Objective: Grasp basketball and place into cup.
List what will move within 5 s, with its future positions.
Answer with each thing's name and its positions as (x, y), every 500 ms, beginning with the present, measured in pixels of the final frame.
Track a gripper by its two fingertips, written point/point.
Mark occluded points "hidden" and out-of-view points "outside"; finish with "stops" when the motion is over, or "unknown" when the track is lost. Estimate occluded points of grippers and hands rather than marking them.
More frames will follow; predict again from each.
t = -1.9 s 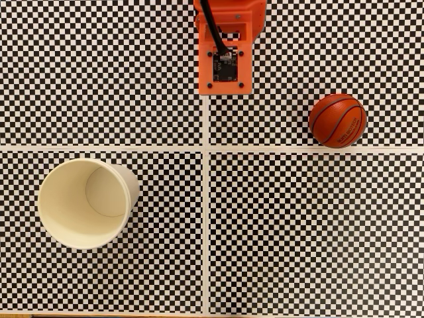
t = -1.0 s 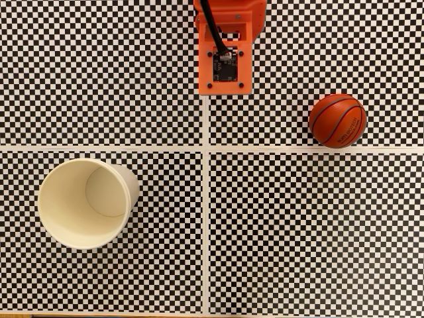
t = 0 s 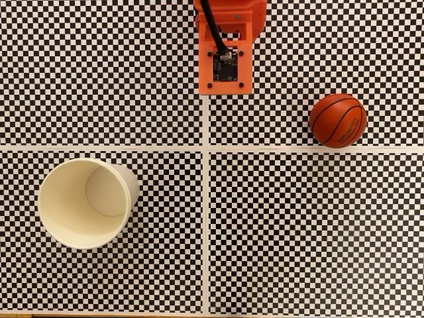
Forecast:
orange robot gripper: (223, 30)/(232, 30) (223, 30)/(232, 30) (223, 31)/(232, 31) (219, 44)/(229, 45) (208, 78)/(221, 79) (197, 111)/(213, 114) (252, 44)/(268, 46) (329, 129)/(343, 128) (333, 127)/(371, 117) (305, 125)/(376, 117) (285, 124)/(377, 119)

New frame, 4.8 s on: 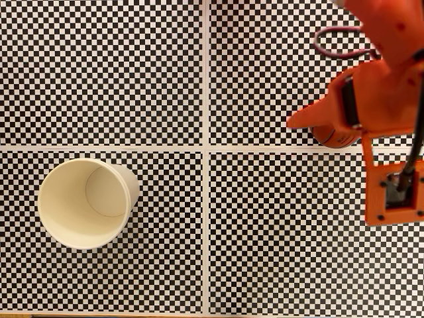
small orange basketball: (338, 121) (341, 121) (344, 122) (350, 123) (356, 123) (339, 123) (298, 128) (234, 150) (205, 190) (200, 231) (217, 241)
orange robot gripper: (288, 123)/(378, 118) (282, 125)/(375, 121) (277, 126)/(371, 124) (286, 128)/(381, 125) (294, 129)/(391, 126) (290, 128)/(385, 127) (283, 127)/(376, 132) (249, 133)/(340, 153) (191, 143)/(277, 187) (184, 168)/(268, 218) (190, 184)/(274, 230)

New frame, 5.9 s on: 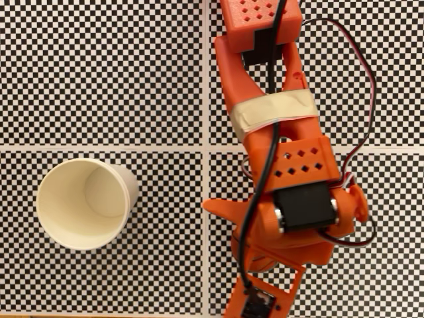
small orange basketball: (258, 246) (259, 249) (260, 251) (259, 250) (266, 257) (265, 256) (240, 258) (161, 251) (57, 236) (42, 217) (58, 216)
orange robot gripper: (203, 205)/(286, 245) (207, 220)/(291, 255) (213, 232)/(295, 263) (219, 231)/(290, 261) (239, 240)/(288, 263) (242, 240)/(287, 262) (217, 239)/(265, 265) (139, 229)/(191, 257) (37, 212)/(91, 242) (22, 194)/(76, 225) (37, 195)/(90, 225)

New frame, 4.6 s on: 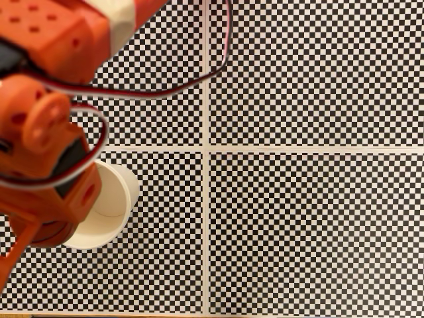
small orange basketball: (44, 213) (61, 217) (75, 220) hidden hidden hidden (100, 191) hidden hidden hidden hidden
orange robot gripper: (24, 191)/(77, 221) (40, 196)/(93, 225) (52, 200)/(106, 229) (48, 198)/(106, 229) (44, 196)/(106, 229) (40, 194)/(105, 229) (41, 194)/(108, 230) (65, 204)/(138, 229) (88, 213)/(169, 229) outside outside

